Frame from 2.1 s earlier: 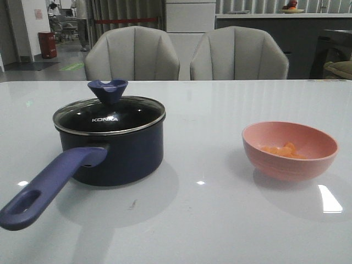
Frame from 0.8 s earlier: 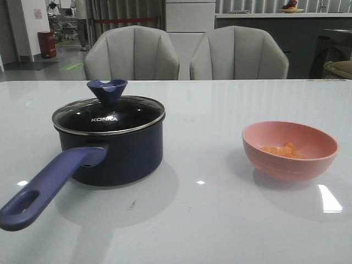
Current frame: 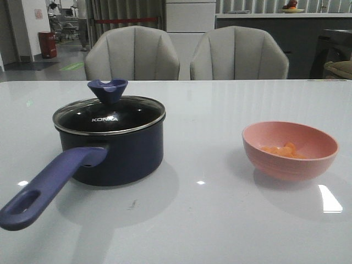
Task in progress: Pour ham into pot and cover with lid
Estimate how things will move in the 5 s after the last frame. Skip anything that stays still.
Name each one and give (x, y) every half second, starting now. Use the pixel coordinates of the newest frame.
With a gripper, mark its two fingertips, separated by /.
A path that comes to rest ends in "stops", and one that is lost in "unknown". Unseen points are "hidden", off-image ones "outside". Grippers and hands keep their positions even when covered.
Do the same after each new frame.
glass lid with blue knob: (109, 112) (109, 112) (109, 112) (109, 112) (109, 112) (109, 112) (109, 112) (109, 112) (108, 108) (82, 111) (38, 121)
left gripper: outside outside outside (69, 56)/(129, 53) (83, 77)/(142, 75) (83, 84)/(141, 82) (83, 90)/(138, 89) (84, 96)/(134, 96) (84, 95)/(132, 94) outside outside

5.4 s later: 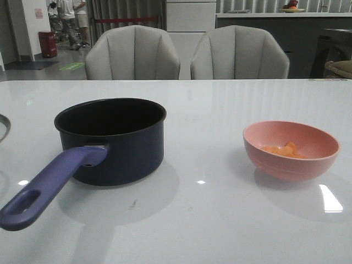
glass lid with blue knob: (1, 129) (3, 142) (5, 155) (7, 163) stops

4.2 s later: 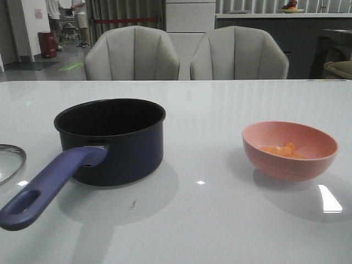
pink bowl: (290, 151) (290, 151) (289, 149) (284, 135) (206, 80) (119, 37) (98, 34) (97, 43) (105, 49) (124, 48) (185, 69)
orange ham slices: (284, 152) (284, 152) (283, 151) (279, 138) (204, 84) (118, 57) (103, 64) (108, 95) (111, 130) hidden hidden
right gripper: outside outside (317, 135)/(344, 136) (311, 137)/(329, 139) (235, 80)/(252, 78) (149, 37)/(166, 33) (121, 45)/(135, 47) (115, 66)/(127, 73) (119, 69)/(128, 75) (139, 52)/(150, 56) (214, 69)/(233, 66)

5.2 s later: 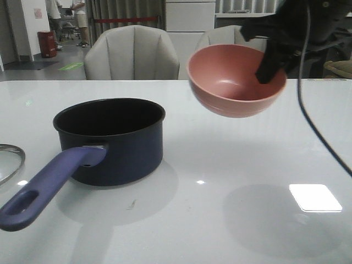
pink bowl: (237, 80) (285, 134) (283, 147) stops
right gripper: (262, 81)/(282, 78) (310, 135)/(329, 133) (305, 121)/(333, 121) (320, 34)/(348, 33) outside outside outside outside outside outside outside

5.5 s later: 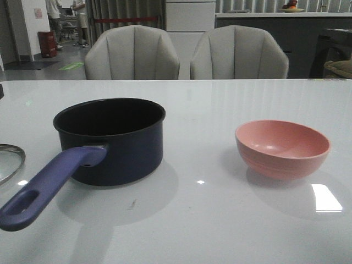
glass lid with blue knob: (7, 163) (7, 163) (7, 163) (6, 98) (72, 51) (105, 88) (109, 100) (108, 102) (109, 105) (107, 104) (102, 104)
left gripper: outside outside outside outside (45, 31)/(88, 31) (80, 69)/(122, 72) (85, 82)/(126, 85) (84, 83)/(125, 87) (85, 86)/(126, 90) (84, 85)/(125, 89) (79, 84)/(120, 89)

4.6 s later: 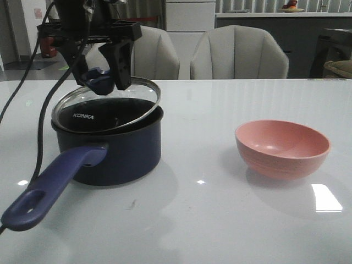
glass lid with blue knob: (106, 103) (101, 104) (106, 112) stops
left gripper: (83, 84)/(123, 88) (79, 84)/(120, 89) (81, 88)/(125, 92) (63, 71)/(112, 78) (36, 41)/(88, 51) outside outside outside outside outside outside

